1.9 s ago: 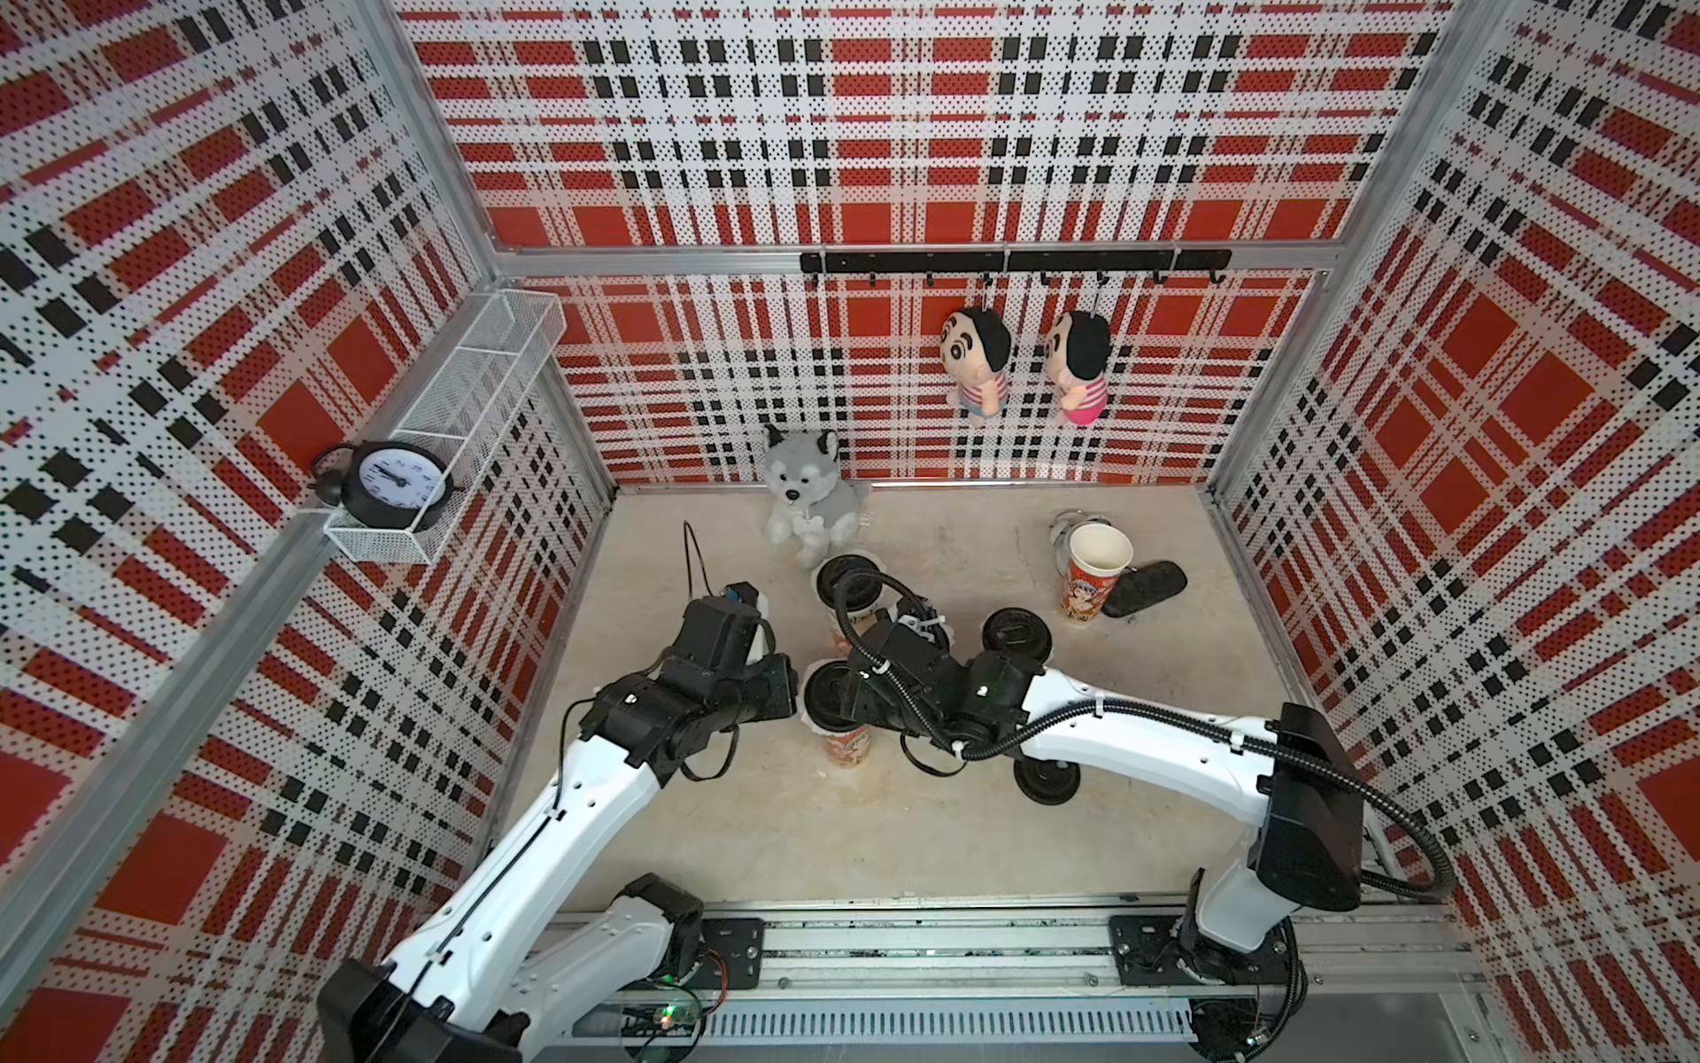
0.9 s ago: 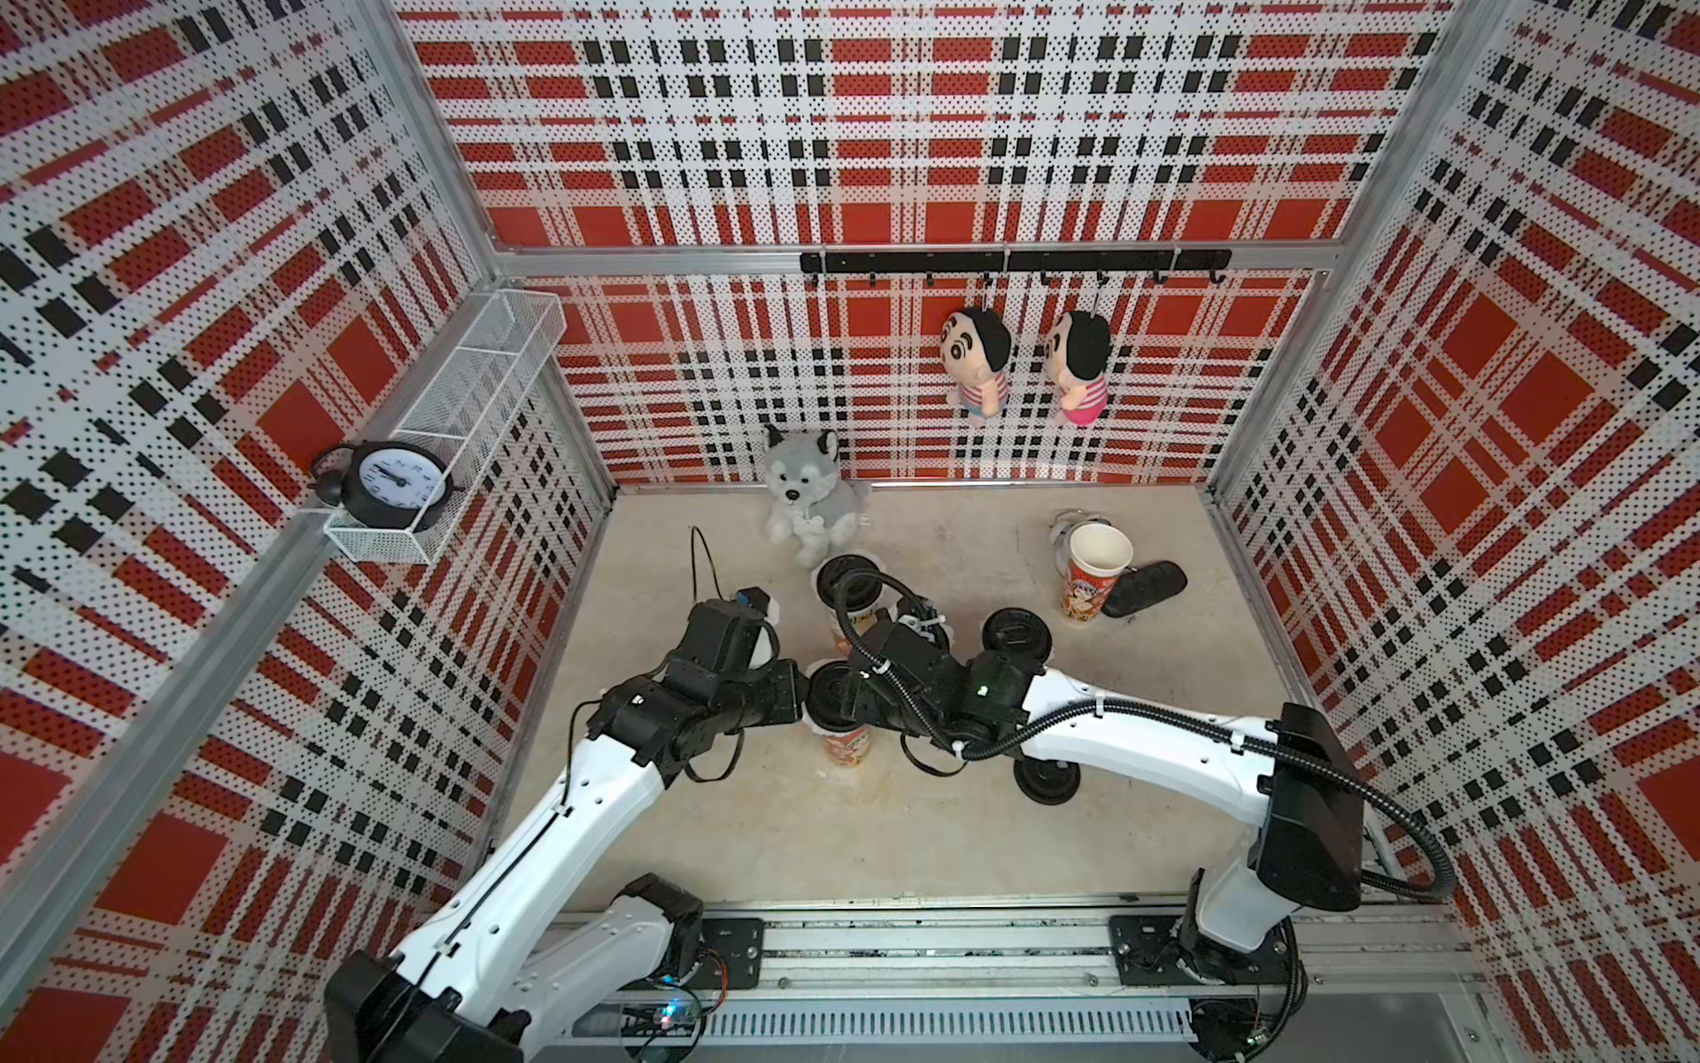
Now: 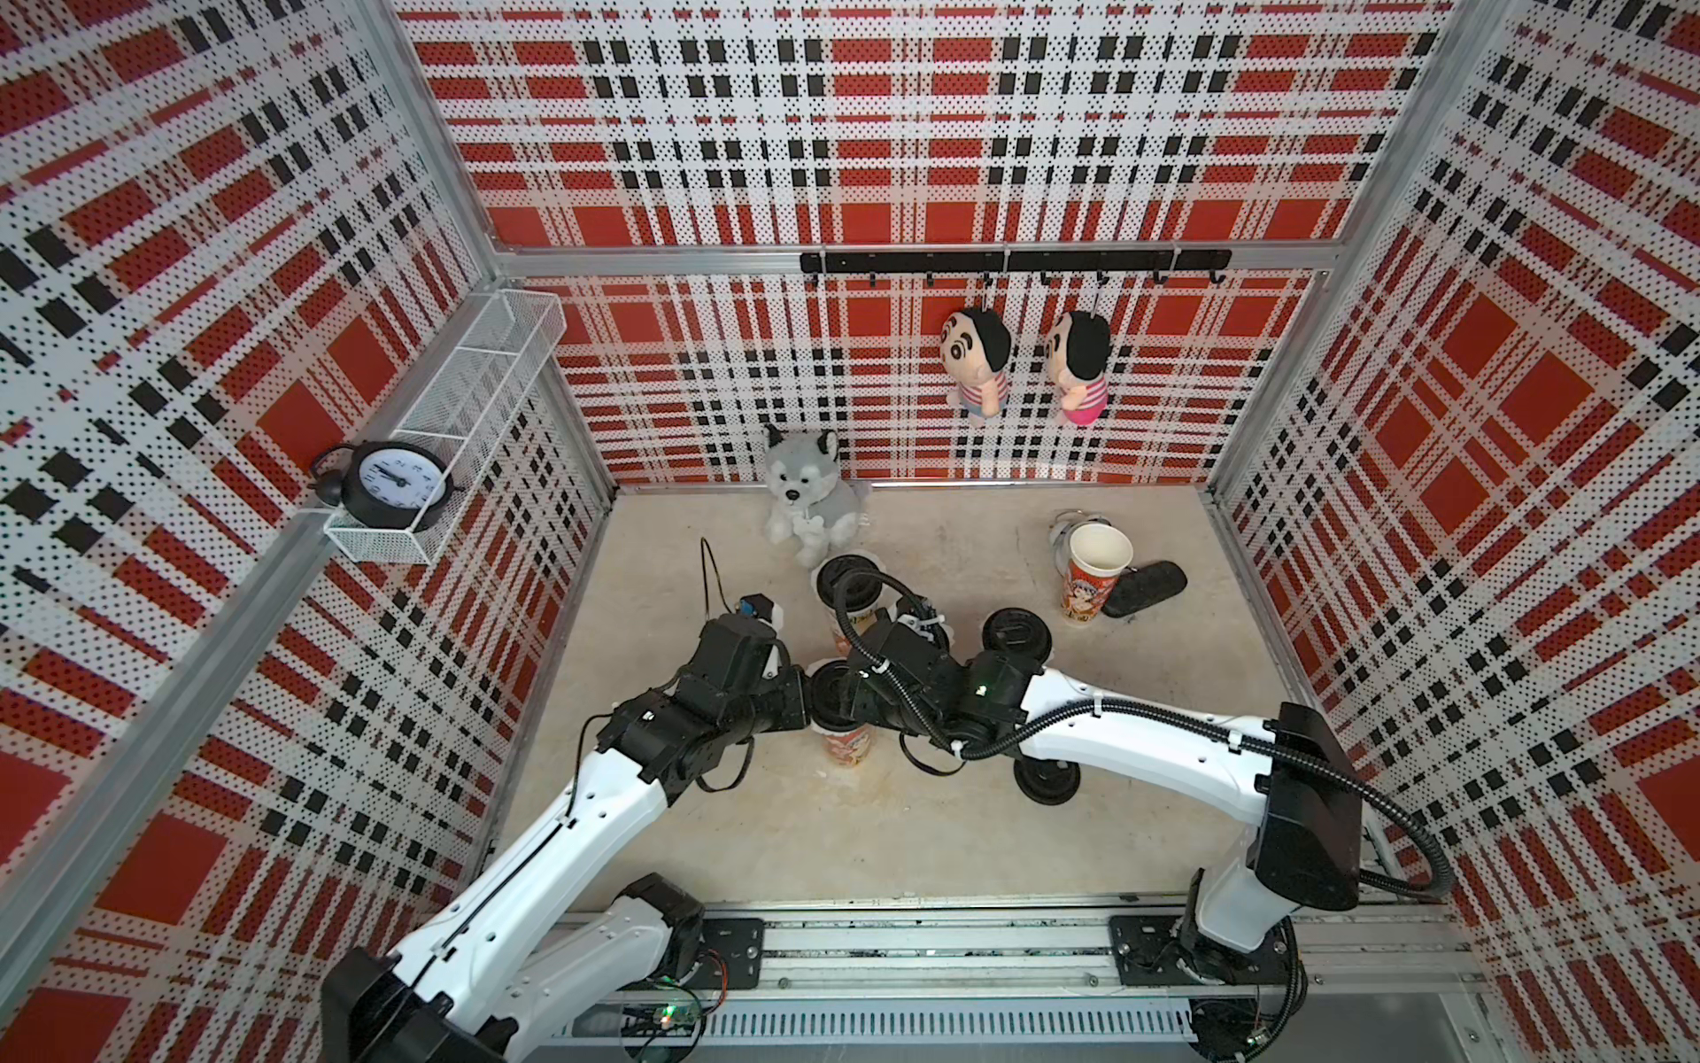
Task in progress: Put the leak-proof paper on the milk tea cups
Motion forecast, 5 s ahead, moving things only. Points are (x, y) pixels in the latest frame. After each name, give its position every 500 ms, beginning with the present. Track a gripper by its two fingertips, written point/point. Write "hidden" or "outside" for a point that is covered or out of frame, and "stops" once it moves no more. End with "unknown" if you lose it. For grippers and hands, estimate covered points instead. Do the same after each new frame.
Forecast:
robot's left gripper: (804, 691)/(816, 690) (813, 696)/(822, 694) (814, 705)/(824, 700) (806, 710)/(825, 698) (788, 700)/(812, 691) (788, 657)/(816, 649) (764, 646)/(792, 637) (724, 672)/(748, 662) (641, 738)/(664, 716) (644, 747)/(666, 726) (652, 731)/(672, 714)
robot's right gripper: (842, 693)/(878, 701) (844, 687)/(879, 696) (845, 690)/(880, 699) (847, 691)/(881, 700) (842, 696)/(876, 704) (841, 698)/(875, 707) (849, 696)/(891, 702) (845, 670)/(894, 672) (972, 625)/(1023, 631) (1005, 638)/(1052, 642) (997, 639)/(1043, 643)

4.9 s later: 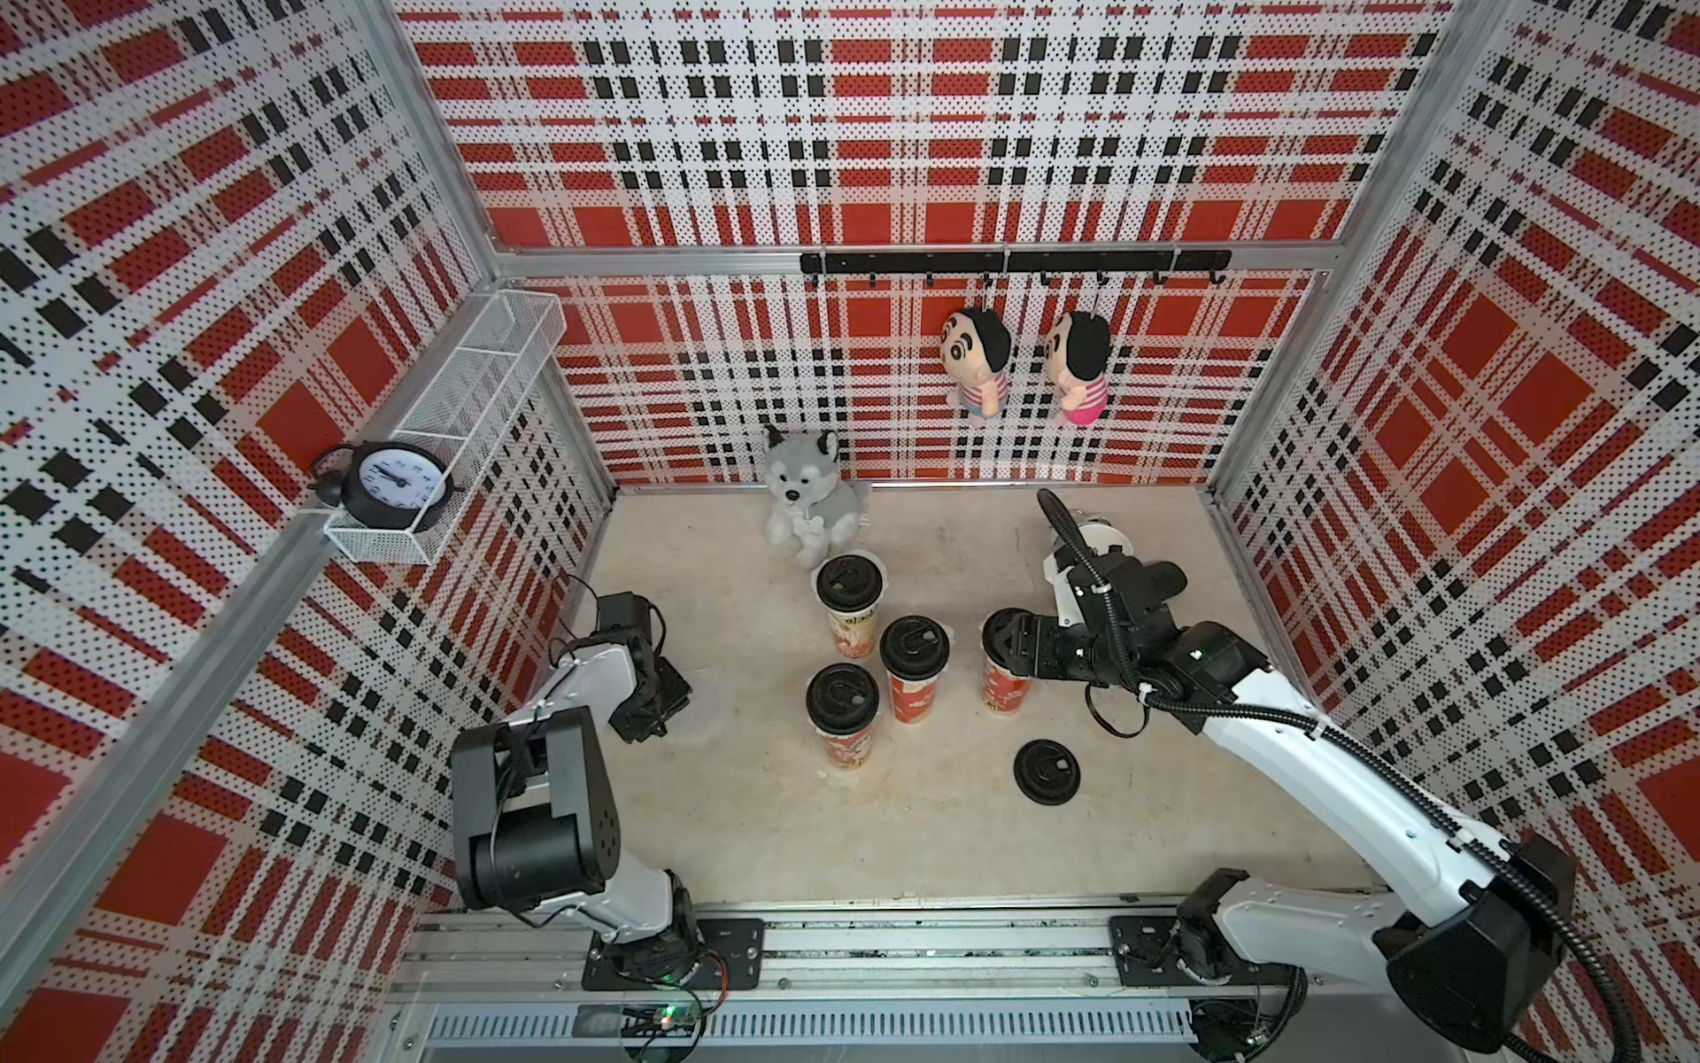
round white leak-proof paper: (696, 704) (694, 702) (691, 699) (686, 695) (709, 674) (711, 672) (709, 672) (709, 670) (711, 668) (710, 663) (711, 649)
robot's left gripper: (651, 726)/(672, 708) (650, 736)/(670, 719) (654, 721)/(665, 711) (657, 705)/(658, 704) (661, 673)/(662, 672) (669, 686)/(692, 670) (679, 696)/(702, 684) (682, 687)/(705, 676) (689, 680)/(698, 676) (691, 676)/(692, 676) (685, 642)/(686, 641)
robot's right gripper: (998, 640)/(1043, 644) (998, 641)/(1043, 645) (1003, 640)/(1048, 644) (1010, 639)/(1056, 644) (1045, 631)/(1090, 642) (1087, 603)/(1138, 621) (1085, 608)/(1136, 626) (1082, 616)/(1135, 633) (1088, 624)/(1140, 642) (1106, 619)/(1164, 639) (1090, 569)/(1158, 584)

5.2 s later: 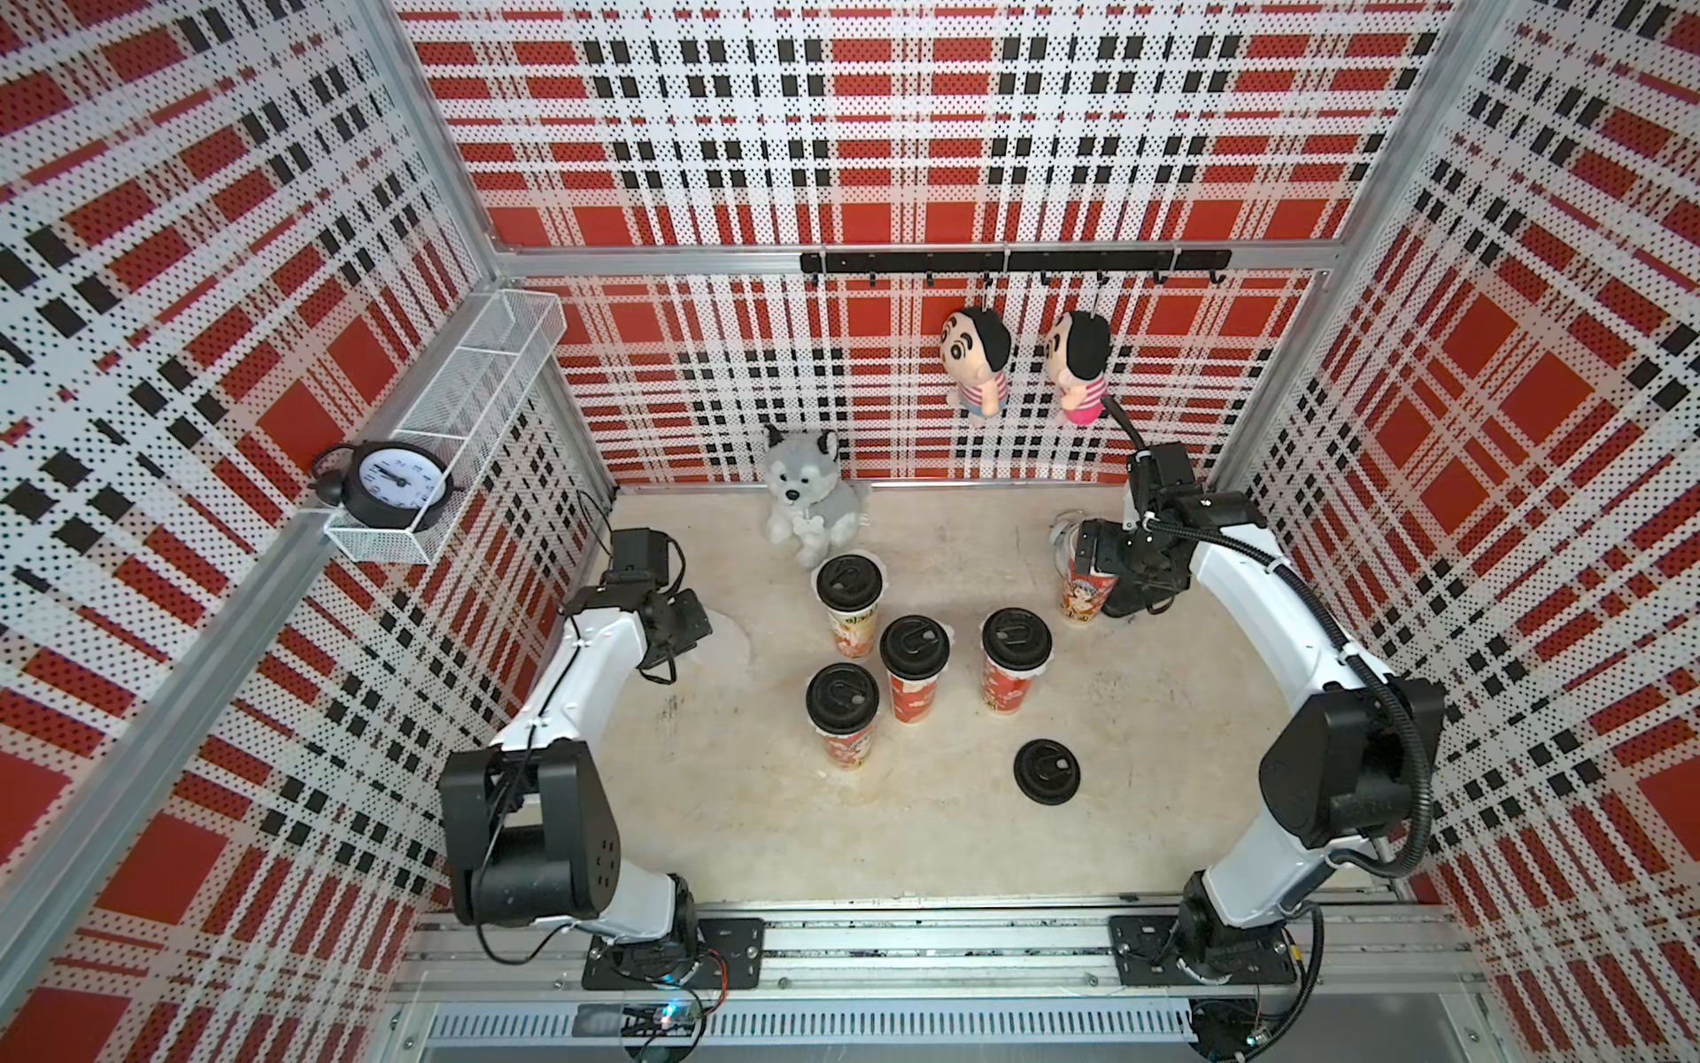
round white leak-proof paper: (712, 643) (709, 640) (706, 640) (698, 633) (698, 622) (704, 614) (706, 609) (738, 587) (826, 602) (919, 663) (945, 697)
red printed milk tea cup: (1092, 569) (1092, 569) (1094, 571) (1108, 603) (1097, 681) (1000, 755) (956, 745) stops
robot's left gripper: (684, 636)/(685, 636) (682, 636)/(683, 636) (681, 637)/(681, 637) (670, 635)/(671, 634) (669, 614)/(671, 613) (676, 612)/(677, 611) (674, 606)/(676, 605) (698, 586)/(699, 585) (783, 579)/(784, 579) (908, 682)/(910, 682) (941, 703)/(942, 703)
robot's right gripper: (1082, 559)/(1148, 571) (1066, 545)/(1130, 555) (1071, 548)/(1123, 556) (1096, 576)/(1151, 587) (1085, 668)/(1144, 668) (971, 747)/(1028, 732) (924, 738)/(982, 726) (917, 742)/(988, 729) (935, 703)/(1014, 695) (1086, 636)/(1167, 659) (1066, 656)/(1147, 672)

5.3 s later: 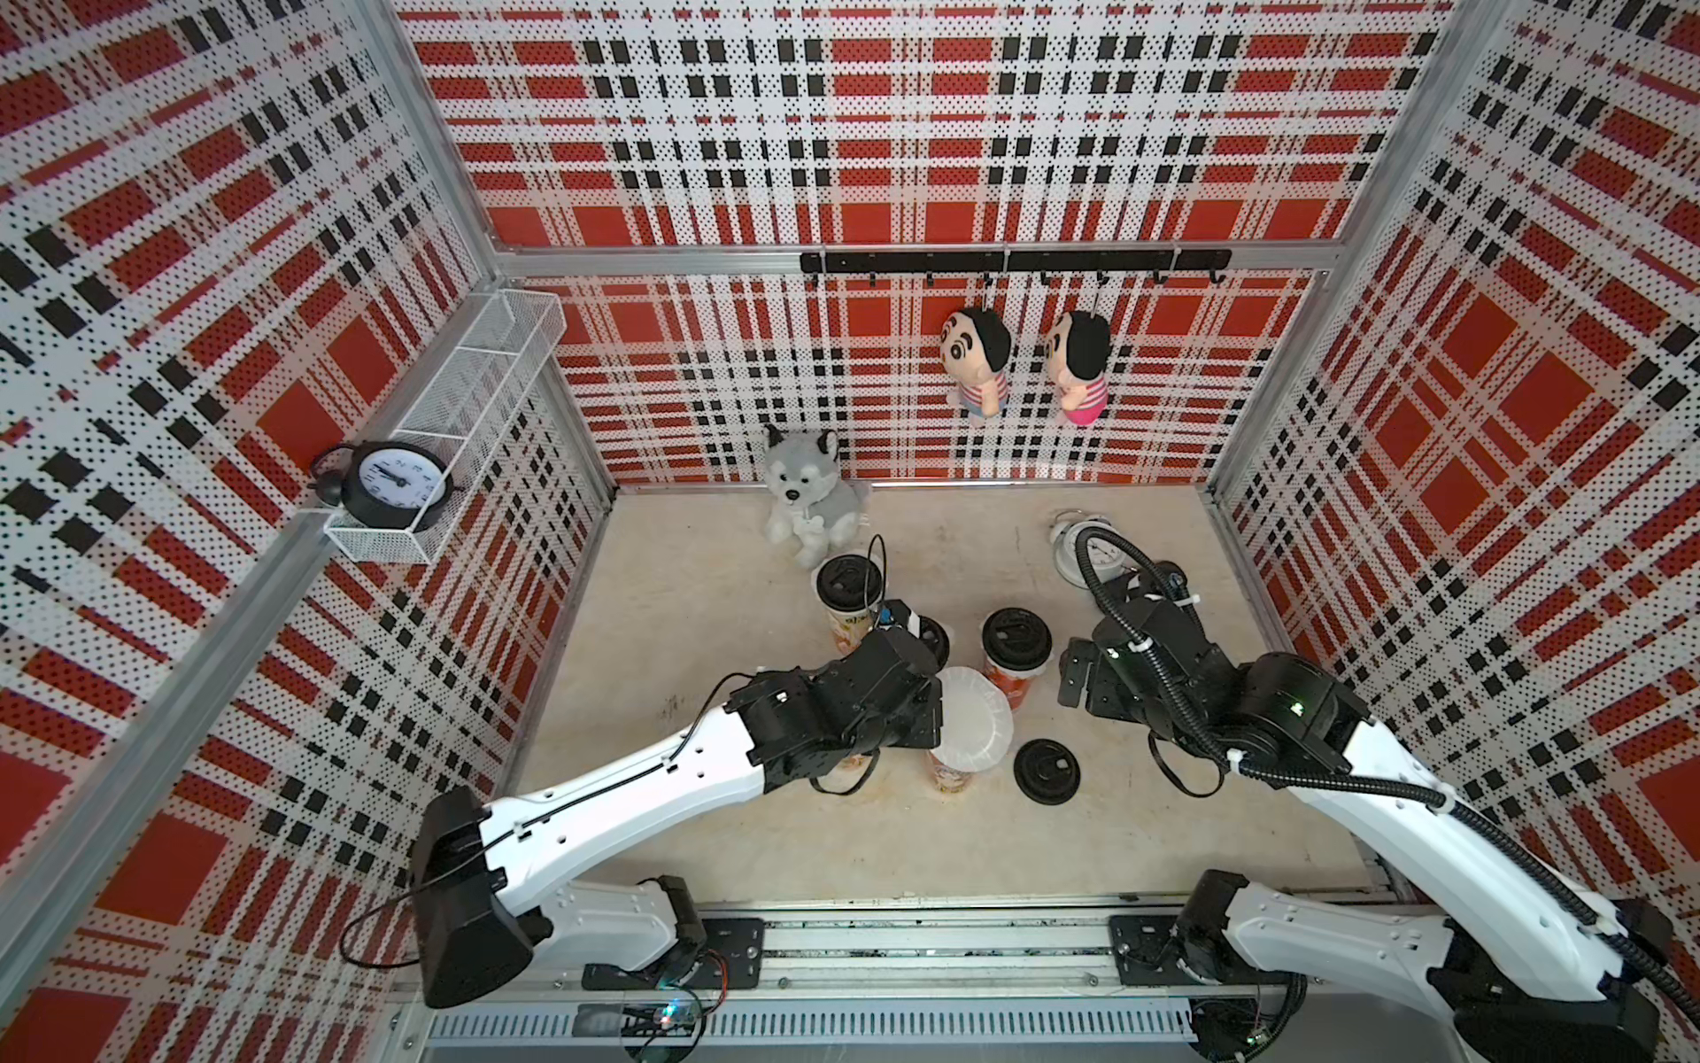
black plastic cup lid: (1047, 771) (1047, 771) (1047, 771) (1047, 771) (1047, 771) (1047, 771) (1047, 771) (1047, 771) (1047, 771) (1065, 774) (1084, 779)
robot's left gripper: (932, 705)/(934, 705) (923, 712)/(925, 712) (916, 716)/(917, 716) (923, 705)/(924, 705) (923, 707)/(925, 707) (918, 707)/(931, 707) (903, 684)/(943, 685) (818, 614)/(861, 608) (821, 625)/(861, 621) stops
robot's right gripper: (1064, 660)/(1145, 676) (1063, 663)/(1144, 678) (1060, 661)/(1140, 676) (1059, 661)/(1139, 676) (1057, 662)/(1137, 677) (1057, 664)/(1137, 678) (1064, 700)/(1143, 715) (1044, 759)/(1116, 777) (1027, 763)/(1093, 783) (1045, 773)/(1111, 799) (1063, 764)/(1126, 790)

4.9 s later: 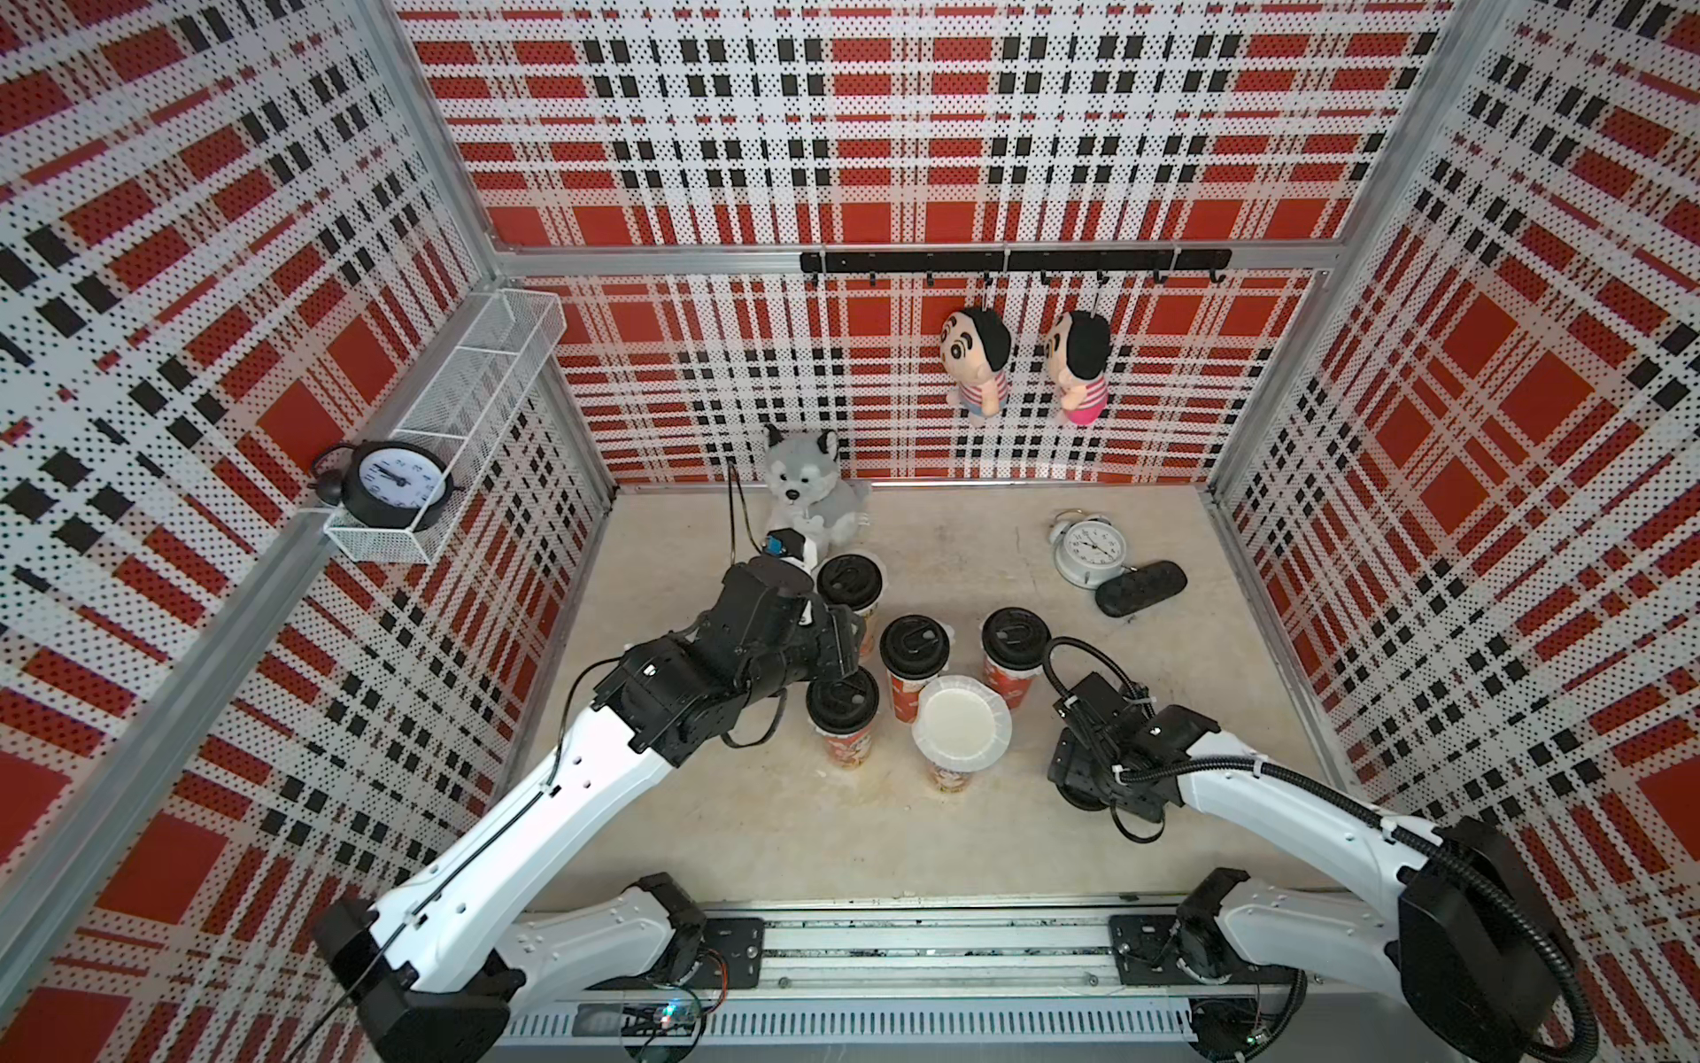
black plastic cup lid: (1084, 779) (1084, 779) (1084, 777) (1086, 774) (1084, 743) (1037, 705) (979, 710) (969, 719) stops
robot's right gripper: (1065, 767)/(1129, 794) (1061, 763)/(1121, 785) (1058, 763)/(1113, 782) (1061, 763)/(1111, 781) (1075, 729)/(1125, 748) (1003, 698)/(1059, 693) (946, 719)/(998, 703) (931, 727)/(981, 708) stops

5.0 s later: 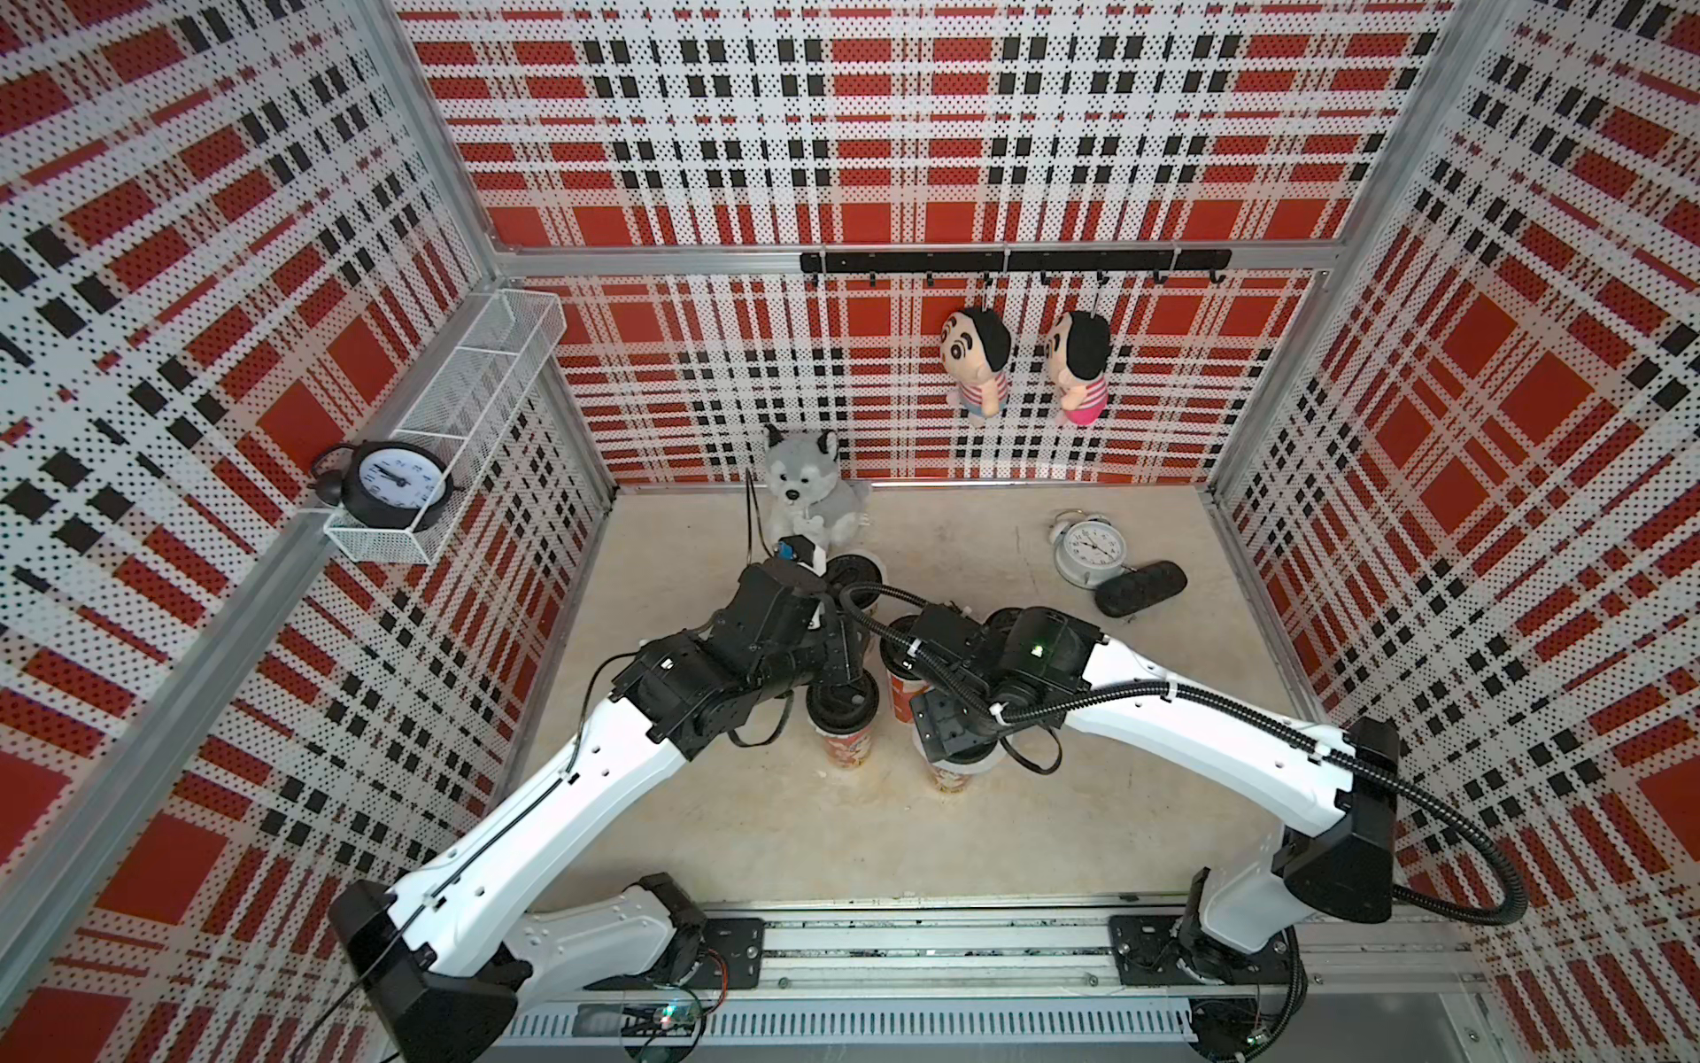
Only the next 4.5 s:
robot's left gripper: (830, 636)/(867, 634) (831, 641)/(868, 639) (912, 701)/(950, 713) stops
robot's right gripper: (928, 733)/(992, 711) (931, 714)/(1000, 695) (1057, 687)/(1128, 698) (1061, 707)/(1130, 720) (1060, 711)/(1128, 725) (1039, 717)/(1103, 728) (1006, 718)/(1063, 725) (995, 727)/(1052, 732) (1011, 718)/(1069, 724) (992, 722)/(1048, 725)

